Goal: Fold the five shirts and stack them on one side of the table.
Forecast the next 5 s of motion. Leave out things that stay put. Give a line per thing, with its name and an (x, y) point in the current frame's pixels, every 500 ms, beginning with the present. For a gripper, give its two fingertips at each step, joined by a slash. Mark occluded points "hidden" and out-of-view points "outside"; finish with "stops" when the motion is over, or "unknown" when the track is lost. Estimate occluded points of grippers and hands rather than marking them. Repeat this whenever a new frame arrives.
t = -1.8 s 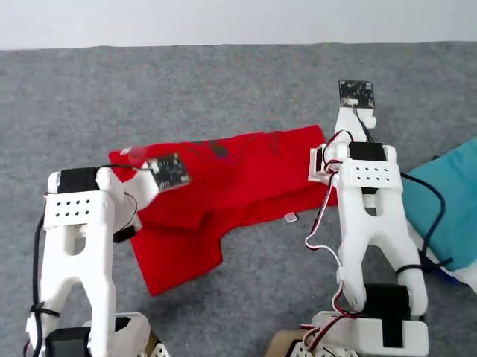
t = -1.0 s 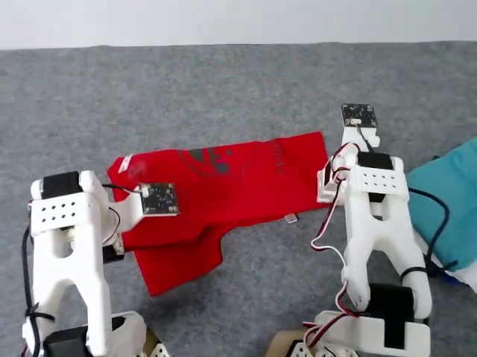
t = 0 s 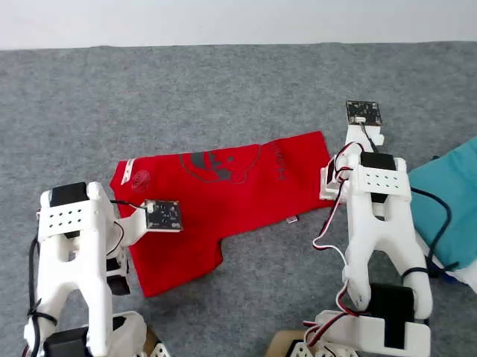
red printed T-shirt: (212, 202) (219, 205) (223, 205) (223, 205) (223, 205) (225, 201) (229, 190) stops
left gripper: (121, 286)/(113, 249) (121, 254)/(110, 229) (119, 232)/(101, 212) (119, 221)/(99, 204) (118, 216)/(105, 205) (117, 213)/(111, 207) (117, 213)/(111, 207) (119, 214)/(113, 209) (116, 213)/(110, 209) (111, 217)/(105, 215) (110, 218)/(104, 216)
right gripper: (341, 196)/(353, 196) (335, 195)/(358, 196) (329, 170)/(353, 170) (317, 150)/(341, 149) (318, 141)/(333, 140) (322, 133)/(329, 133) (327, 121)/(333, 121) (328, 122)/(337, 122) (328, 141)/(349, 143) (334, 179)/(356, 181) (338, 189)/(356, 192)

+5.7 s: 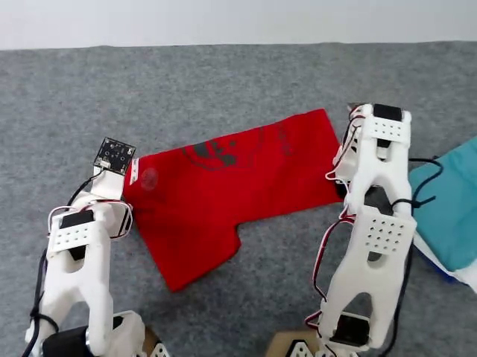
red printed T-shirt: (231, 188) (225, 188) (219, 187) (217, 187) (224, 185) (227, 184) (227, 184) (227, 183) (226, 181) stops
right gripper: (341, 194)/(356, 197) (326, 164)/(334, 163) (302, 141)/(308, 138) (295, 128)/(301, 125) (328, 137)/(334, 135) (347, 167)/(353, 165) (344, 171)/(356, 169) (330, 160)/(344, 156) (316, 149)/(332, 144) (303, 138)/(320, 131) (300, 139)/(316, 132)

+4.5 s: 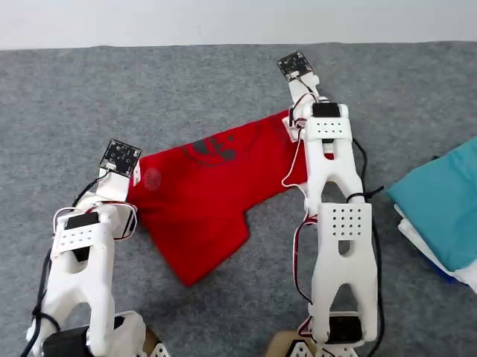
red printed T-shirt: (225, 179) (224, 179) (225, 178) (226, 179) (230, 181) (236, 183) (240, 184) (240, 184) (239, 184) (218, 178) (203, 175)
left gripper: (116, 219)/(110, 217) (116, 219)/(110, 217) (116, 219)/(110, 217) (116, 219)/(110, 217) (116, 219)/(110, 217) (116, 219)/(110, 217) (124, 213)/(113, 210) (144, 196)/(121, 193) (158, 188)/(130, 183) (134, 186)/(121, 182) (122, 177)/(115, 174)
right gripper: (303, 138)/(320, 131) (300, 139)/(316, 132) (309, 147)/(319, 143) (315, 157)/(322, 154) (321, 162)/(327, 160) (331, 166)/(337, 165) (344, 172)/(353, 171) (362, 179)/(376, 179) (384, 187)/(401, 188) (404, 194)/(421, 197) (406, 202)/(422, 206)

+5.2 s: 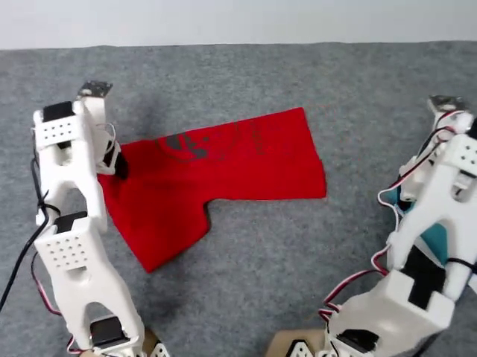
red printed T-shirt: (202, 176) (202, 176) (202, 176) (202, 176) (202, 176) (204, 173) (206, 170) (210, 165) (215, 161) stops
left gripper: (124, 177)/(116, 173) (135, 179)/(127, 174) (151, 219)/(144, 209) (154, 261)/(145, 237) (160, 267)/(152, 245) (158, 250)/(153, 237) (156, 229)/(152, 223) (150, 197)/(146, 192) (143, 178)/(139, 173) (139, 161)/(126, 152) (134, 149)/(119, 138)
right gripper: (404, 206)/(420, 210) (398, 219)/(414, 223) (392, 233)/(408, 237) (389, 239)/(404, 242) (391, 235)/(406, 239) (391, 235)/(406, 239) (390, 236)/(406, 239) (388, 240)/(404, 244) (385, 246)/(401, 249) stops

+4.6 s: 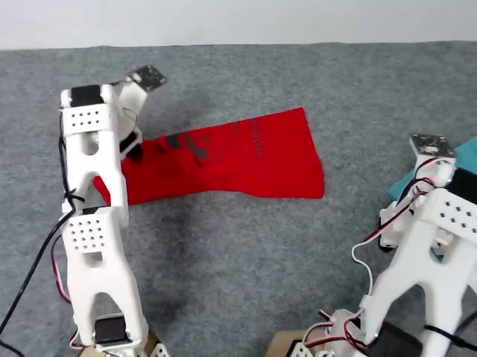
red printed T-shirt: (215, 161) (215, 161) (215, 161) (215, 162) (215, 162) (215, 162) (215, 162) (215, 162) (215, 162) (214, 162) (196, 163)
left gripper: (138, 158)/(124, 147) (133, 147)/(118, 136) (143, 152)/(130, 142) (153, 157)/(142, 148) (163, 163)/(154, 155) (118, 168)/(102, 164) (72, 173)/(50, 173) (59, 186)/(38, 186) (51, 193)/(31, 195) (51, 193)/(31, 195) (43, 216)/(25, 219)
right gripper: (385, 247)/(401, 250) (385, 247)/(401, 250) (380, 245)/(396, 247) (375, 243)/(392, 245) (370, 241)/(388, 242) (344, 203)/(365, 202) (319, 165)/(343, 161) (300, 170)/(327, 165) (292, 171)/(315, 168) (300, 168)/(307, 167) (252, 163)/(258, 160)

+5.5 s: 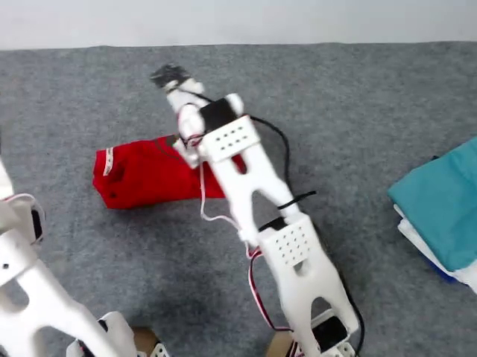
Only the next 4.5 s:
red printed T-shirt: (177, 164) (157, 166) (148, 170) (147, 168) (147, 169) stops
left gripper: (36, 239)/(18, 242) (49, 277)/(31, 281) (63, 295)/(45, 300) stops
right gripper: (204, 158)/(209, 154) (145, 180)/(148, 175) (121, 190)/(123, 184) (108, 186)/(114, 168) (106, 181)/(114, 160) (104, 174)/(114, 151) (148, 163)/(163, 141) (168, 172)/(184, 152) (153, 173)/(166, 153) (130, 168)/(142, 147)

